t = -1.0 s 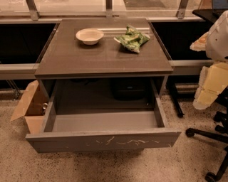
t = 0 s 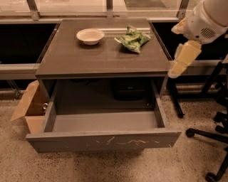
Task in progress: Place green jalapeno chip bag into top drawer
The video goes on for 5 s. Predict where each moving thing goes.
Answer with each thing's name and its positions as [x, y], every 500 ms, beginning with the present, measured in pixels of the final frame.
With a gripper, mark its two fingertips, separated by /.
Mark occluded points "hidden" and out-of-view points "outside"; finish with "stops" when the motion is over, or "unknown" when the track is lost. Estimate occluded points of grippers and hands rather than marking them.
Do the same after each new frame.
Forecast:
green jalapeno chip bag: [132, 39] [132, 39] [132, 39] [132, 39] [132, 39] [132, 39] [132, 39] [131, 39] [128, 40] [125, 37] [124, 35]
robot gripper: [172, 30]/[172, 75] [163, 25]/[159, 65] [157, 24]/[152, 63] [147, 24]/[139, 59] [136, 23]/[126, 55] [129, 24]/[118, 53] [128, 28]/[118, 53] [123, 36]/[119, 48] [121, 38]/[120, 44] [121, 32]/[120, 37] [120, 22]/[120, 26]

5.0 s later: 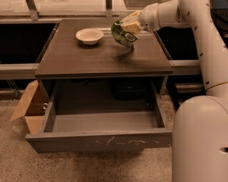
green jalapeno chip bag: [124, 35] [121, 36] [117, 42] [113, 49] [109, 56] [105, 66] [103, 84] [110, 91] [120, 94] [120, 106] [120, 118]
robot gripper: [120, 22]/[120, 26] [118, 24]/[118, 27] [115, 29]/[116, 33] [113, 36]/[114, 41] [110, 44]/[111, 49] [105, 52]/[106, 58] [100, 70]/[102, 76] [105, 79]/[107, 84] [115, 84]/[116, 89] [118, 84]/[124, 100] [121, 83]/[132, 111]

